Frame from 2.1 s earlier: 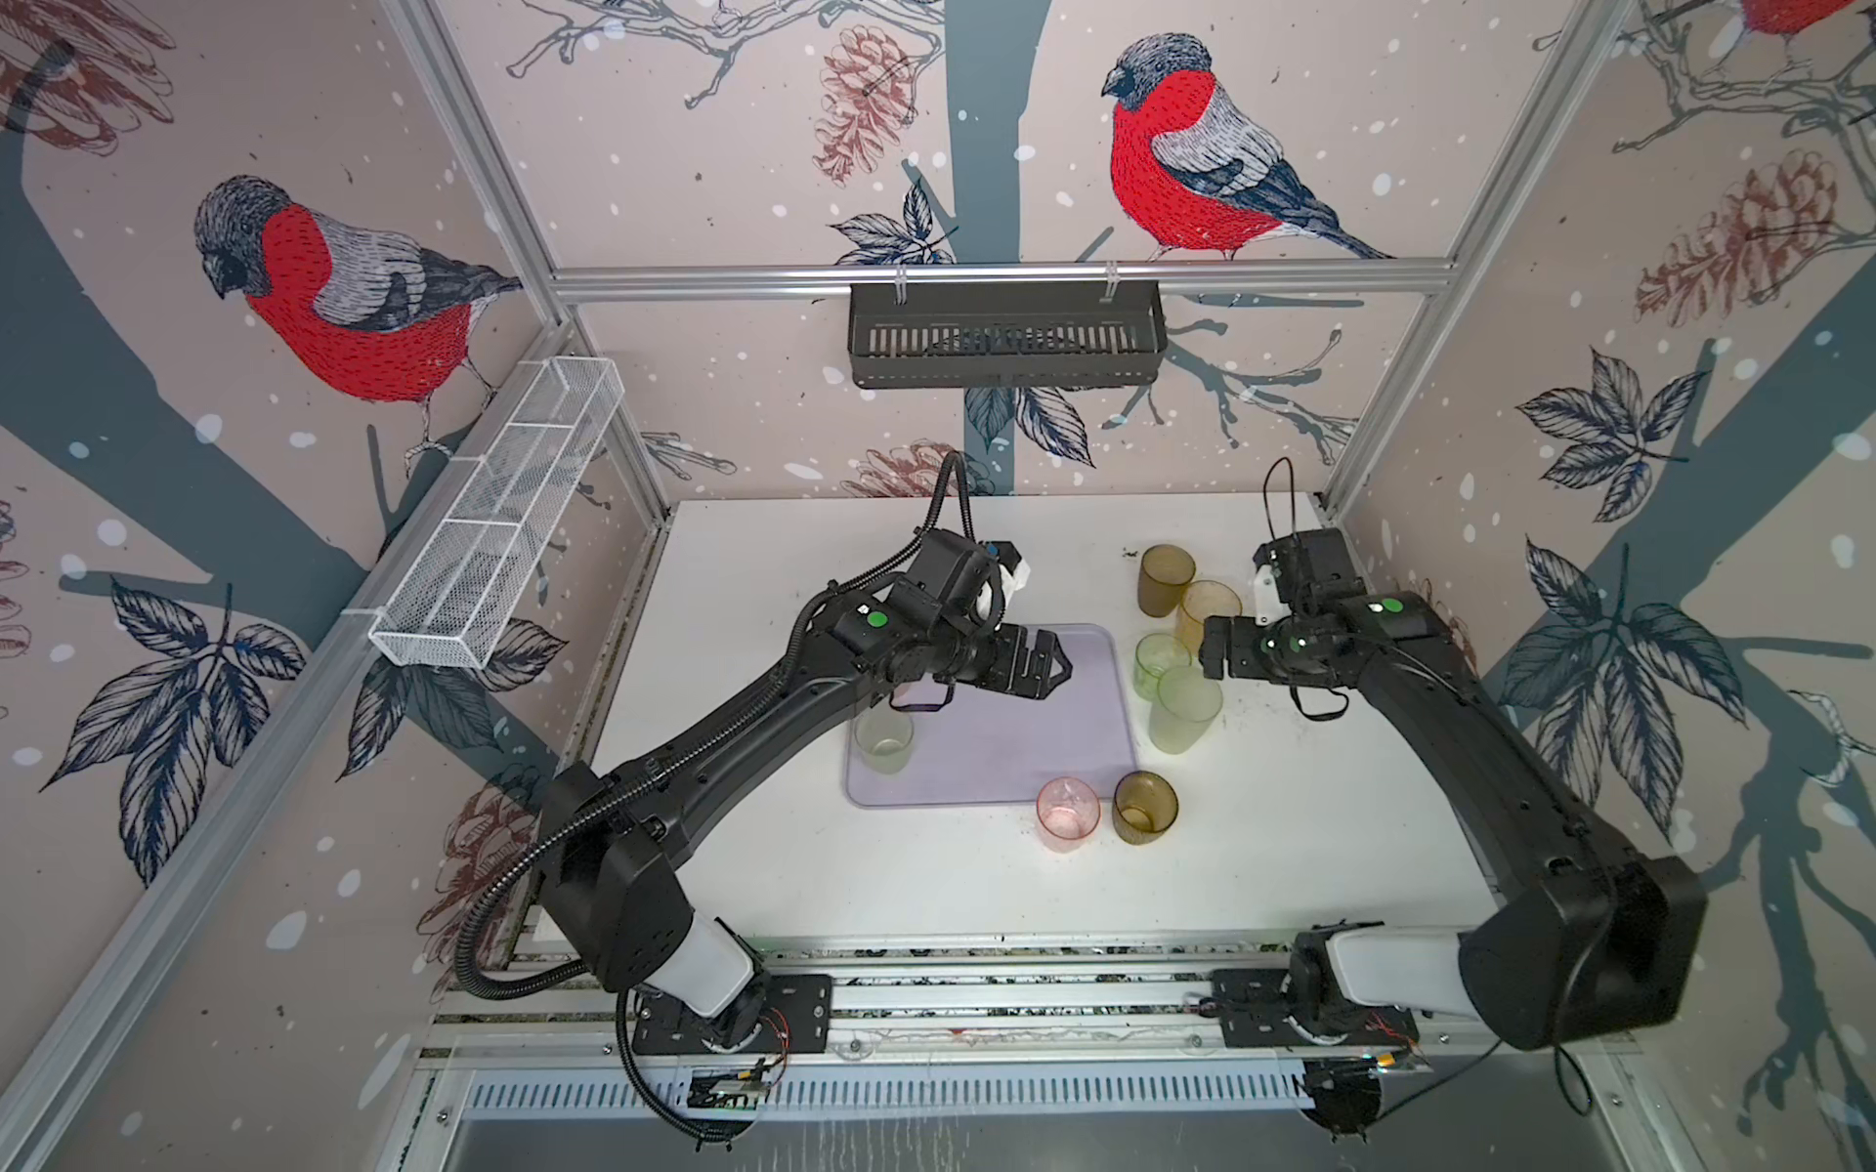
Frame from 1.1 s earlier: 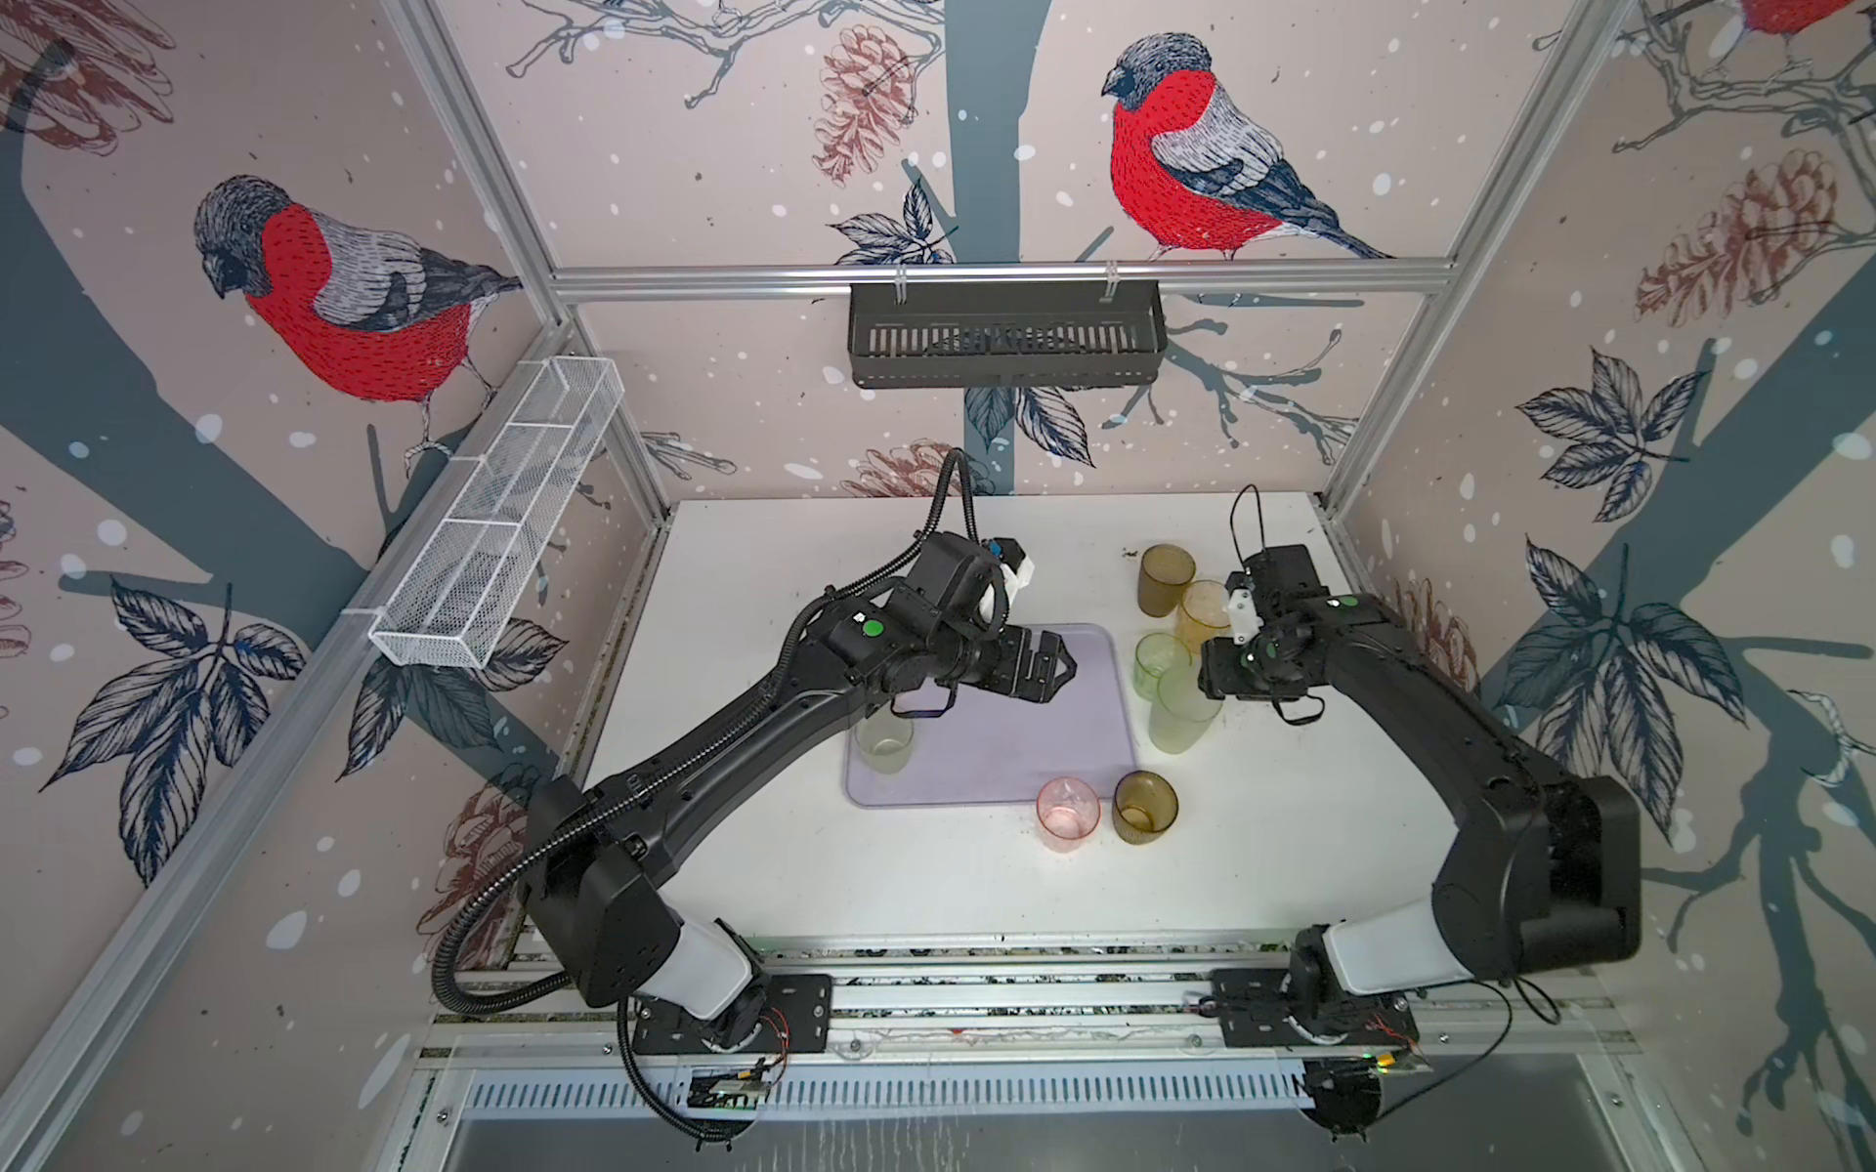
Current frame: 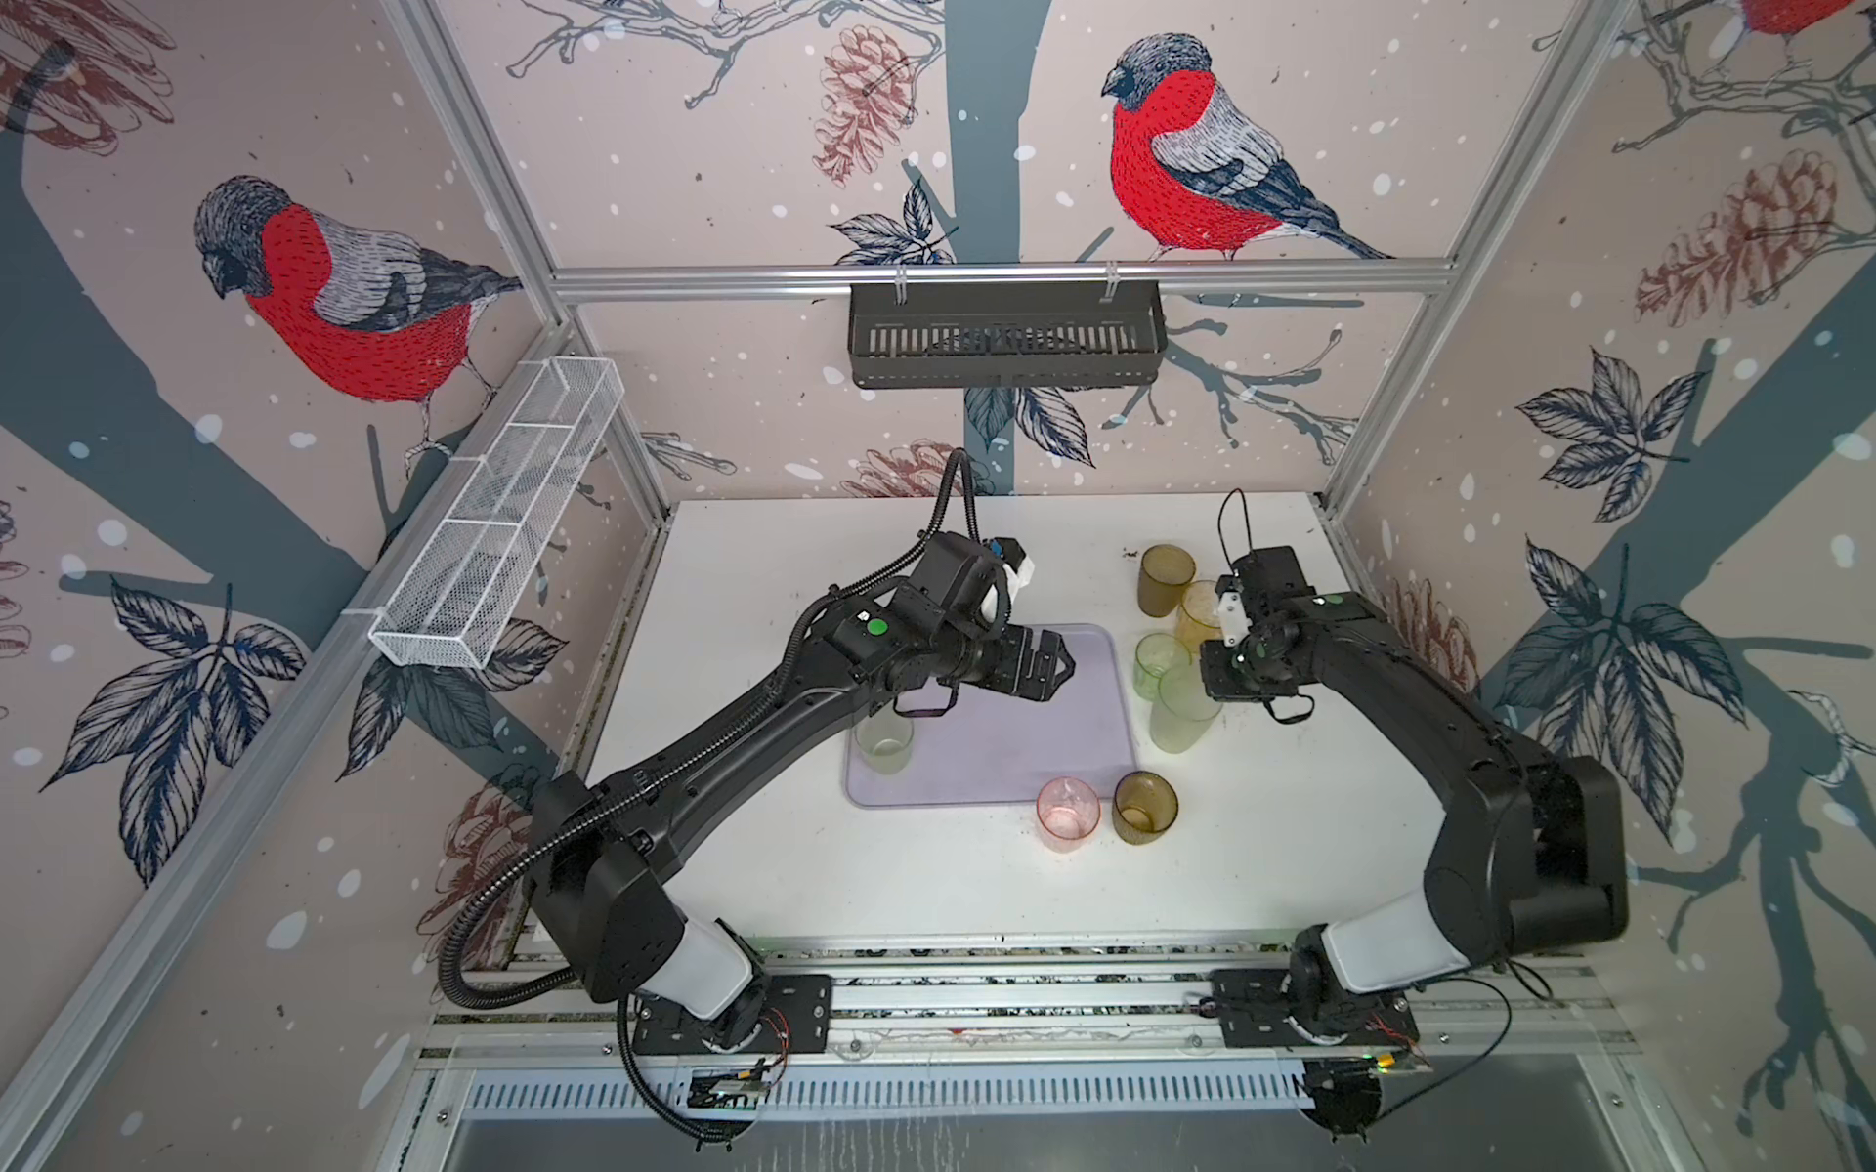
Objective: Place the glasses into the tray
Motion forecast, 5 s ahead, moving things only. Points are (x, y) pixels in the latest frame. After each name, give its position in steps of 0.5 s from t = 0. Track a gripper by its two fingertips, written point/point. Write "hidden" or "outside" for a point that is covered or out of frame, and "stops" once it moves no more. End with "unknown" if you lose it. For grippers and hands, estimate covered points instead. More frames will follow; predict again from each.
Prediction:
tall pale green frosted glass: (1184, 709) (1184, 709) (1183, 709) (1179, 707) (1171, 699) (1164, 691) (1152, 680) (1111, 665) (1067, 641) (1024, 618) (990, 607)
robot's left gripper: (1004, 654)/(1073, 670) (1004, 654)/(1073, 670) (1004, 655)/(1073, 671) (1004, 656)/(1072, 672) (1004, 656)/(1072, 673) (995, 659)/(1063, 675) (951, 661)/(1018, 666) (930, 662)/(997, 664) (899, 664)/(967, 661) (871, 668)/(939, 658) (862, 678)/(930, 667)
robot's right gripper: (1205, 681)/(1219, 682) (1205, 682)/(1216, 682) (1206, 682)/(1214, 682) (1206, 683)/(1212, 683) (1202, 684)/(1204, 684) (1199, 674)/(1201, 674) (1179, 663)/(1181, 662) (1140, 646)/(1142, 645) (1100, 625)/(1101, 625) (1049, 593)/(1051, 593) (1017, 584)/(1019, 584)

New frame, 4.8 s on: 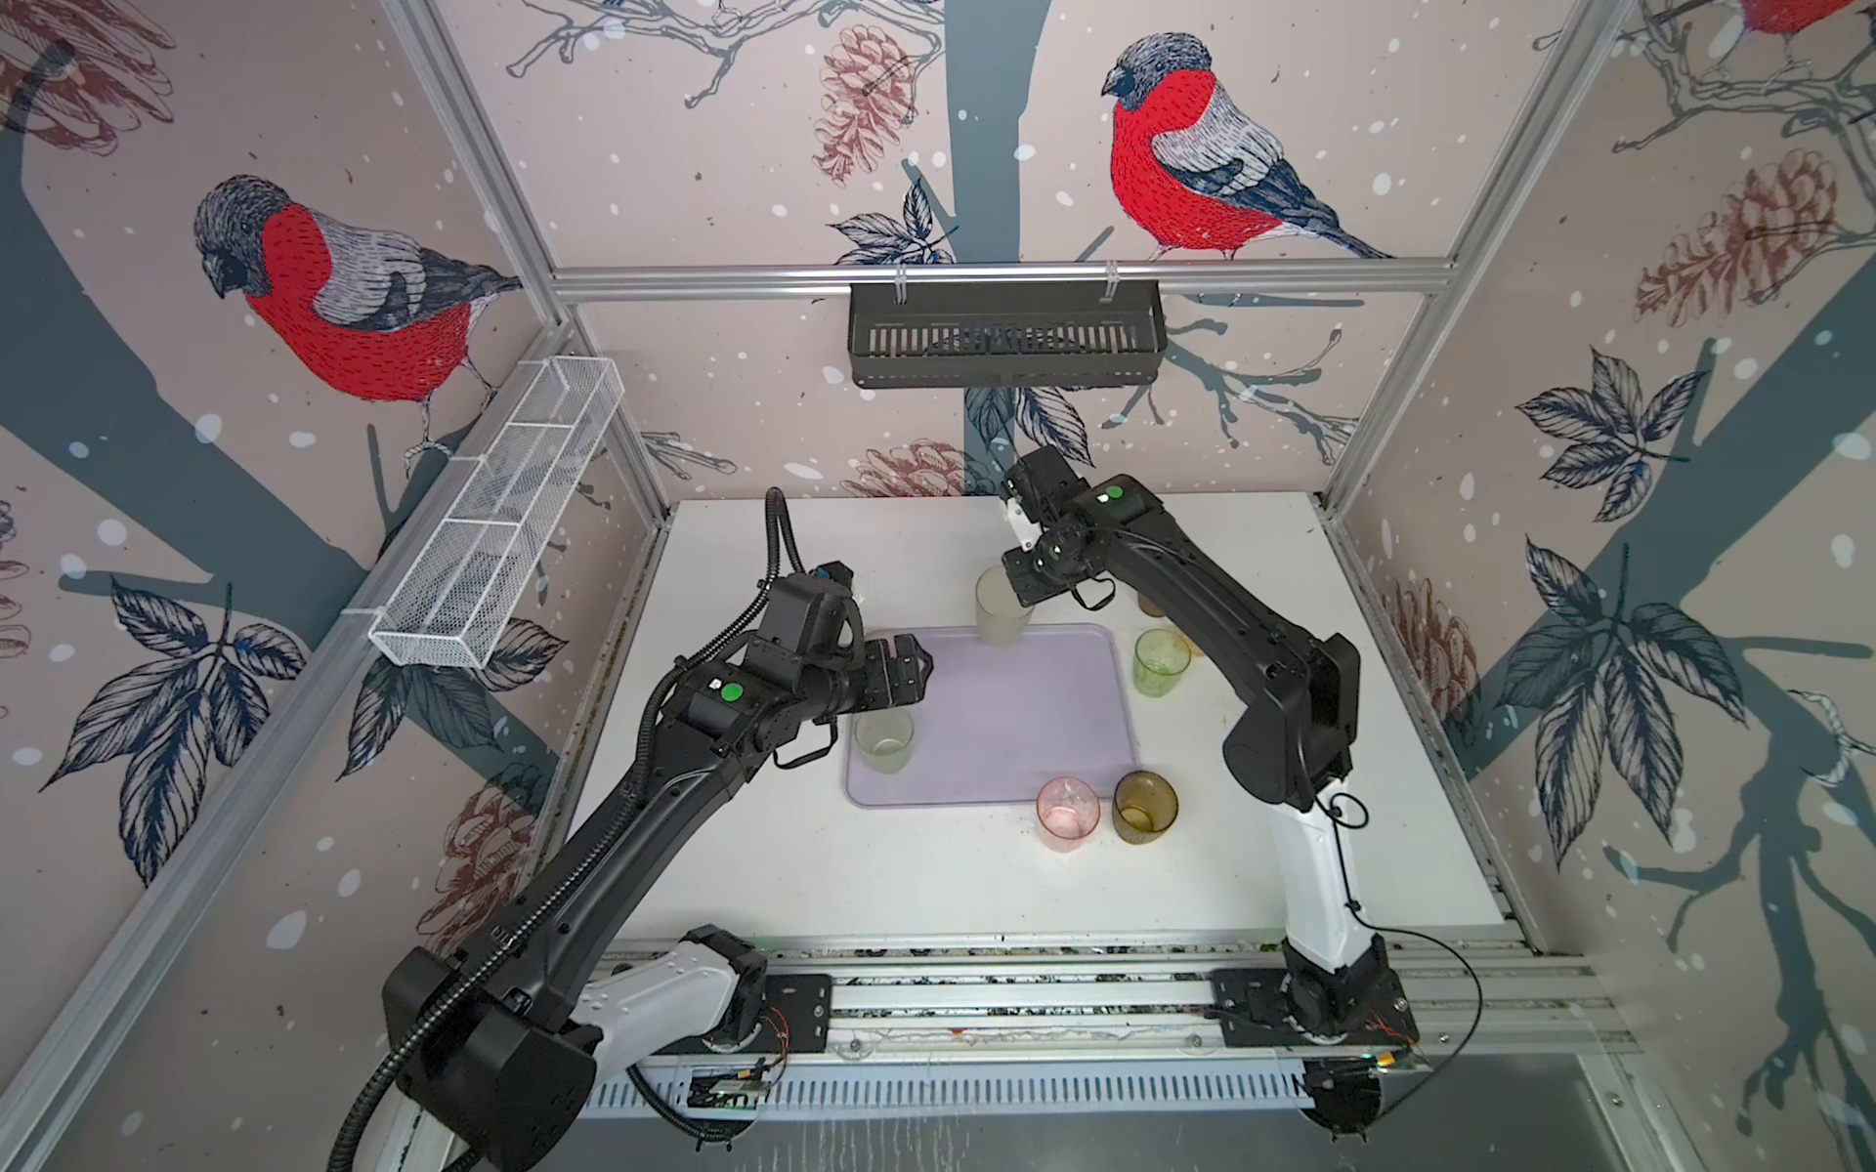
tall pale green frosted glass: (1000, 604) (976, 612) (961, 630) (957, 642) stops
robot's right gripper: (1028, 583)/(1029, 583) (1002, 594)/(1004, 594) (989, 606)/(991, 606) (984, 616)/(985, 616) (979, 622)/(980, 622) (977, 623)/(978, 622) (976, 623)/(978, 623) (974, 625)/(976, 624) stops

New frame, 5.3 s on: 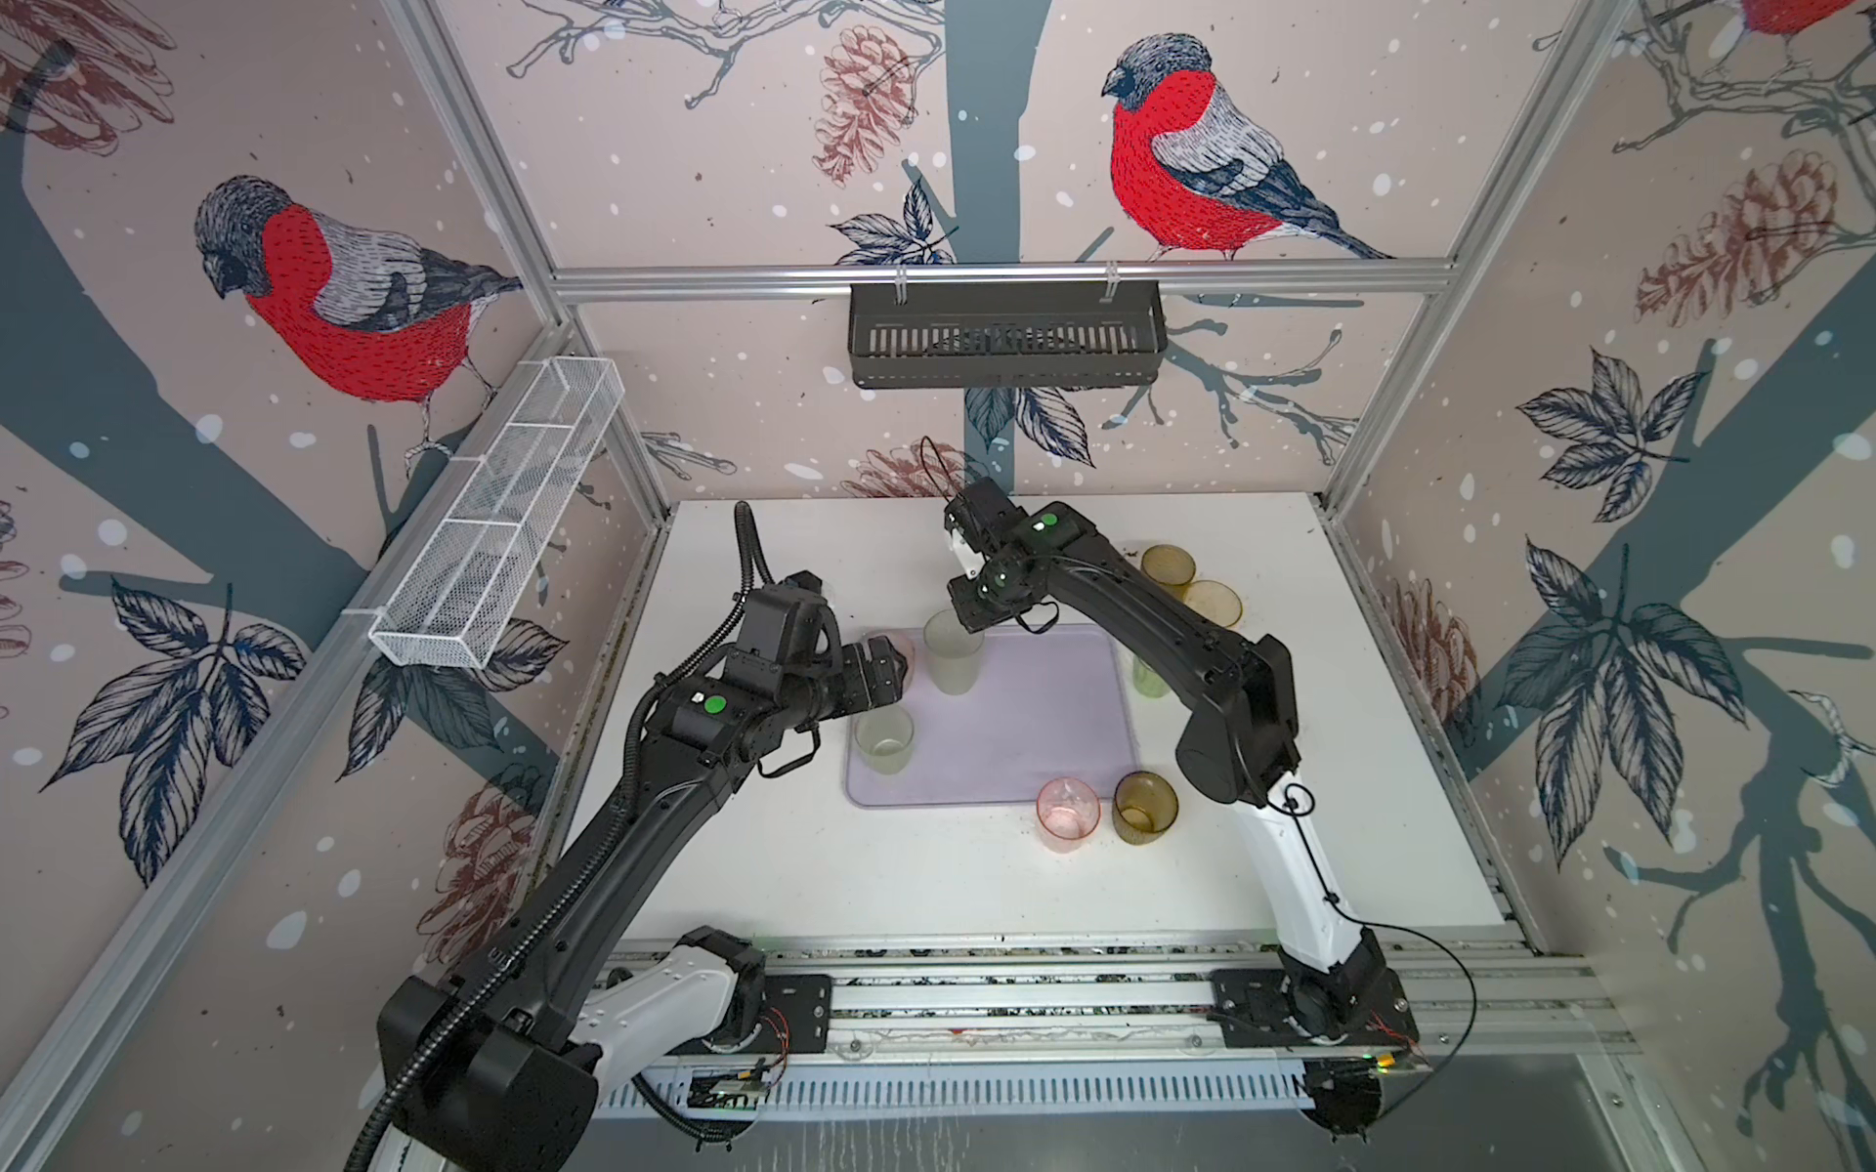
robot's left gripper: (836, 682)/(904, 664) (837, 683)/(904, 667) (843, 698)/(910, 689) (842, 725)/(909, 719) (860, 727)/(931, 715) (888, 710)/(962, 697) (926, 715)/(1004, 703) (957, 738)/(1032, 732) (997, 772)/(1061, 772) (1012, 781)/(1063, 784) (1020, 791)/(1061, 794)
robot's right gripper: (960, 616)/(985, 607) (957, 605)/(990, 595) (968, 621)/(1006, 611) (963, 625)/(1012, 614) (992, 617)/(1044, 601) (1040, 616)/(1092, 601) (1086, 622)/(1137, 608) (1109, 645)/(1158, 632) (1122, 673)/(1170, 658) (1120, 703)/(1174, 683) (1126, 702)/(1181, 688)

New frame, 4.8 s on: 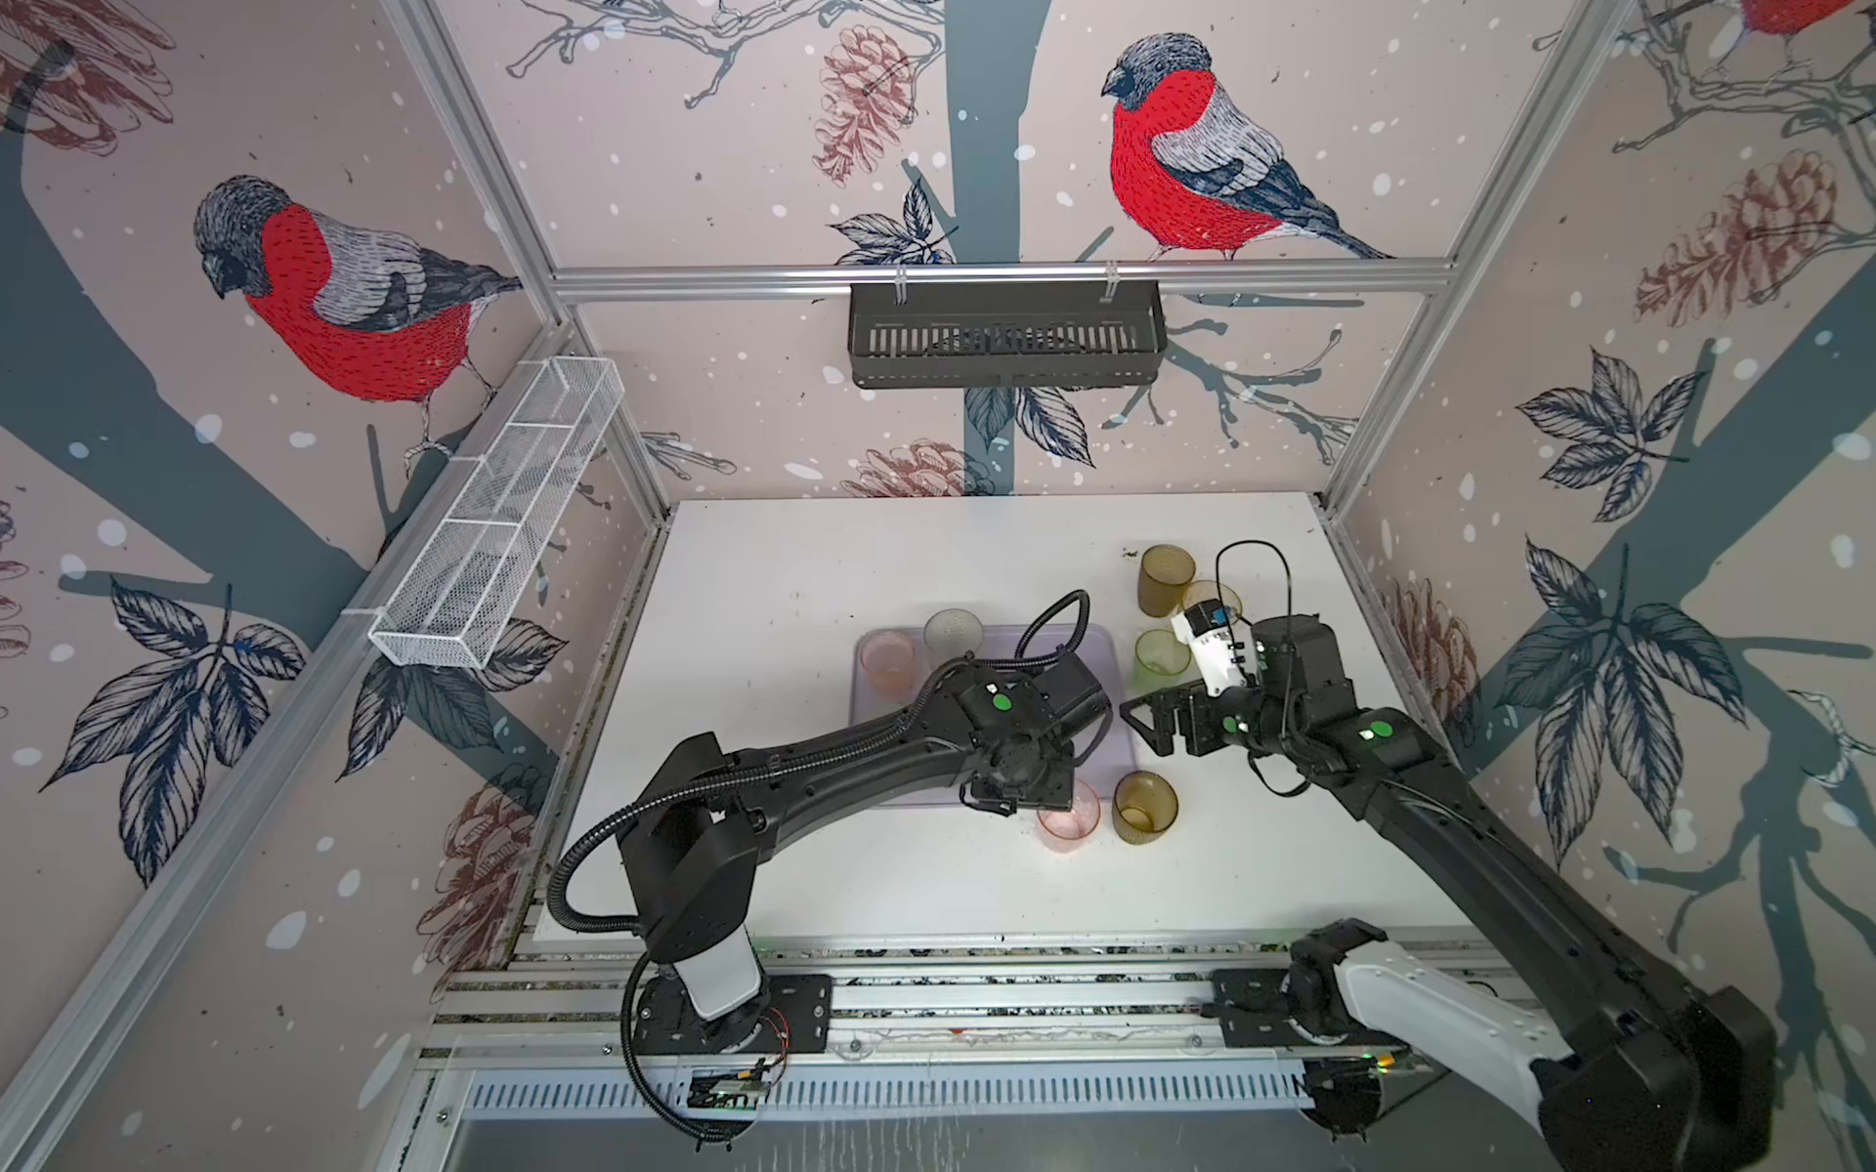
short pink glass: (1067, 812) (1067, 812) (1067, 812) (1067, 812) (1067, 812) (1067, 812) (1064, 804) (1061, 795) (1052, 779) (1020, 753) (1003, 735)
robot's left gripper: (1016, 790)/(1061, 794) (1027, 793)/(1059, 795) (1030, 796)/(1054, 798) (1030, 801)/(1047, 802) (1033, 803)/(1044, 804) (1036, 804)/(1043, 805) (1037, 804)/(1041, 805) (1035, 799)/(1038, 799) (1022, 777)/(1025, 777) (990, 750)/(992, 750) (970, 730)/(972, 730)

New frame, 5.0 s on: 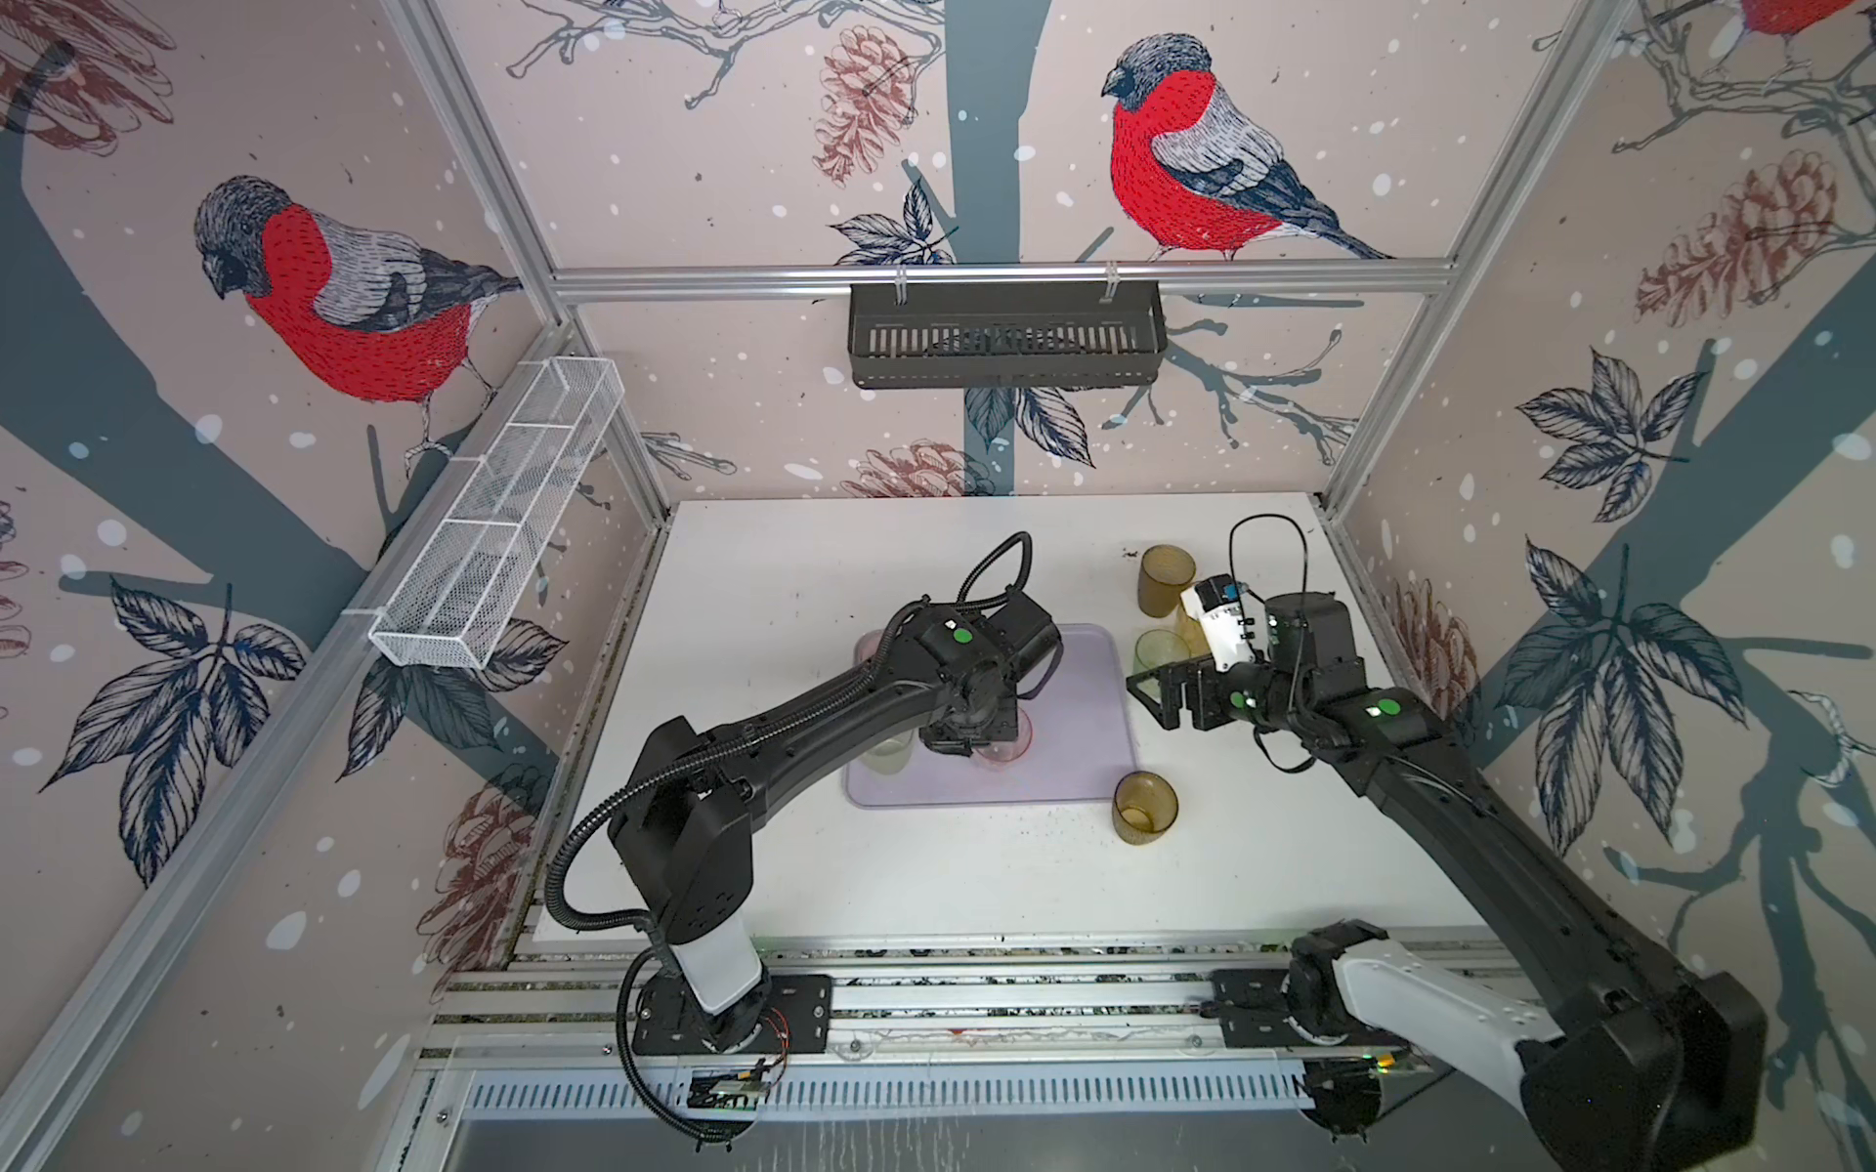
short pink glass: (1003, 735) (983, 718) (963, 709) (955, 711) (953, 718) stops
robot's left gripper: (970, 730)/(972, 730) (953, 716)/(956, 716) (933, 706)/(936, 706) (926, 710)/(928, 710) (925, 715)/(928, 715) (926, 723)/(928, 722) (925, 724)/(927, 724) (924, 725)/(927, 725) (921, 725)/(929, 725) stops

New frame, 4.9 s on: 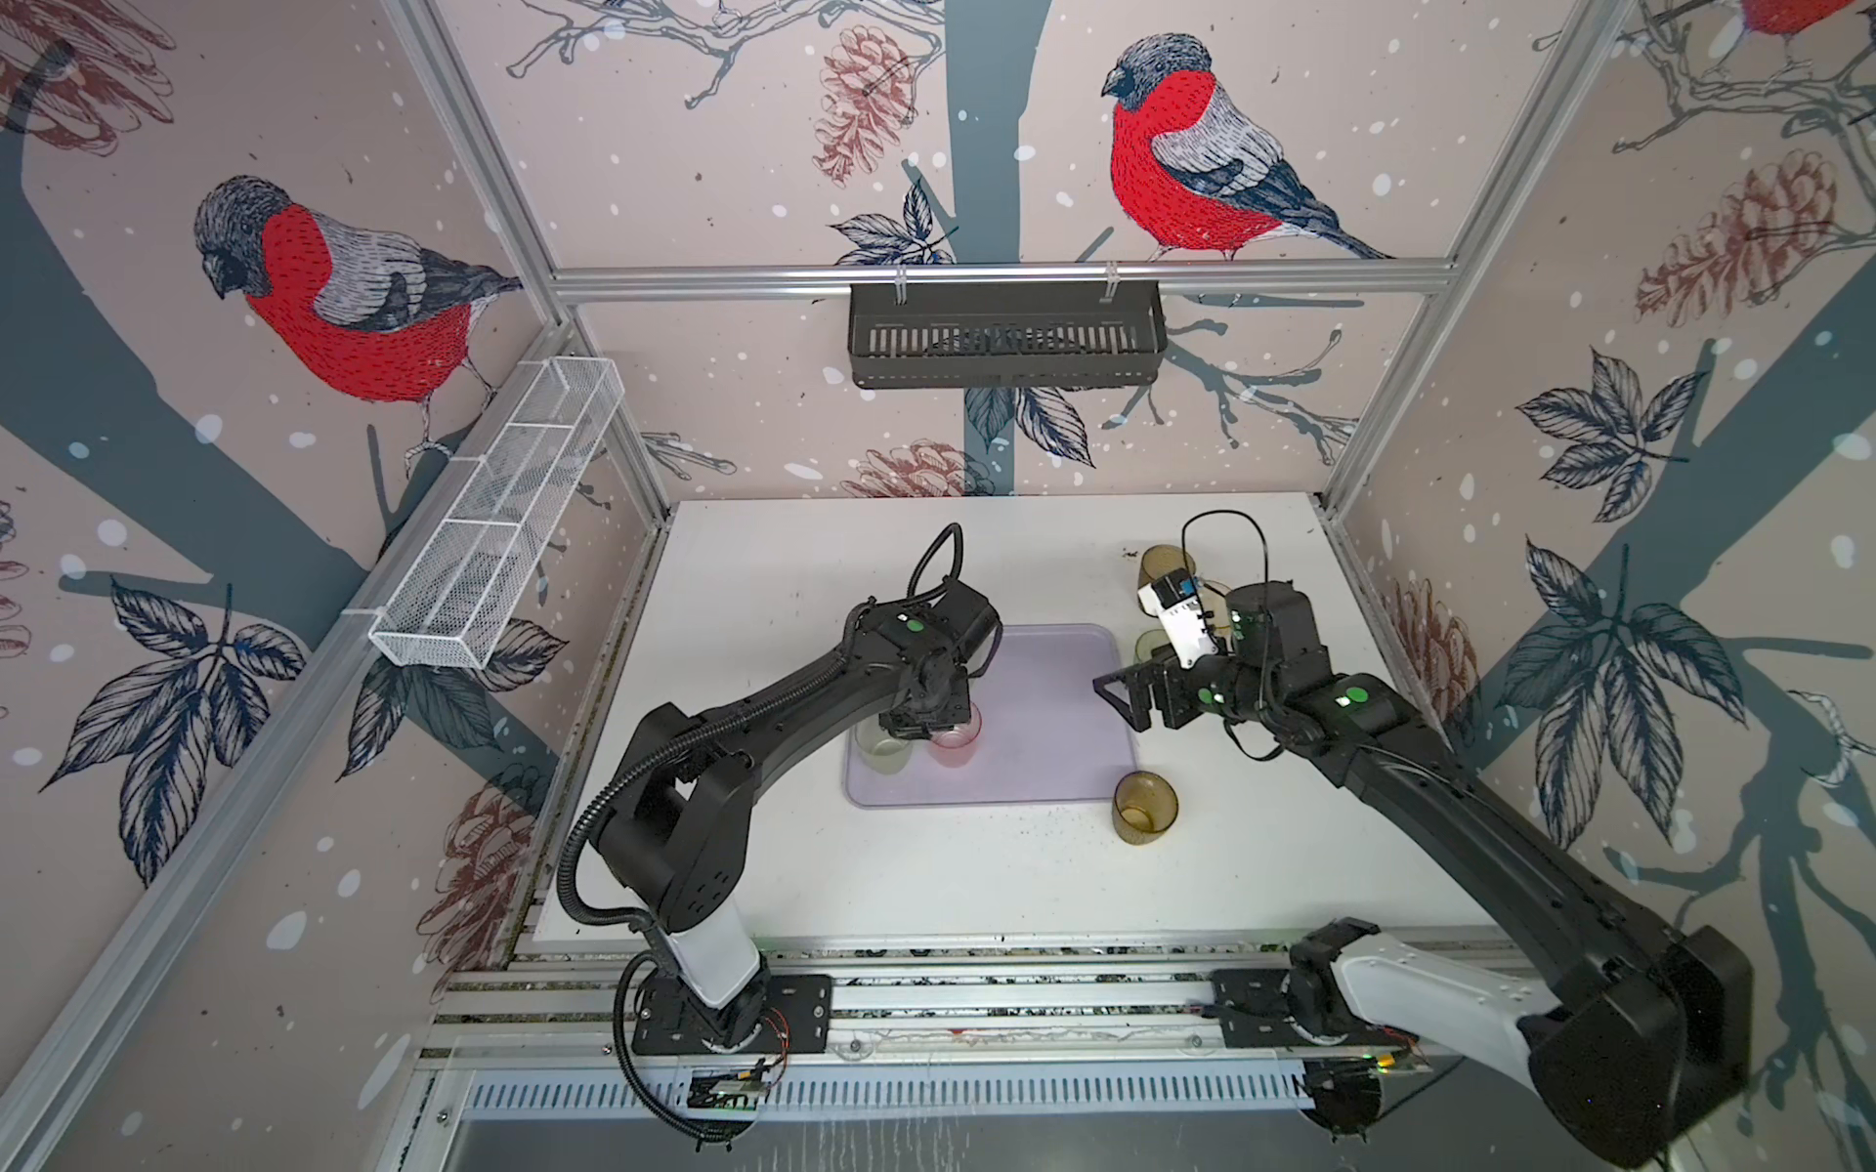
robot's left gripper: (920, 717)/(935, 716) (916, 707)/(939, 704) (911, 703)/(947, 699) (916, 704)/(963, 699) (926, 709)/(976, 706) (932, 725)/(981, 724) (929, 727)/(1001, 732) (940, 731)/(1010, 741) stops
robot's right gripper: (1096, 682)/(1148, 655) (1096, 682)/(1149, 656) (1094, 680)/(1150, 656) (1099, 681)/(1157, 663) (1110, 673)/(1174, 661) (1117, 697)/(1183, 694) (1125, 721)/(1190, 726) (1137, 751)/(1200, 760) (1143, 767)/(1196, 774) (1148, 776)/(1191, 781) (1144, 787)/(1174, 789)

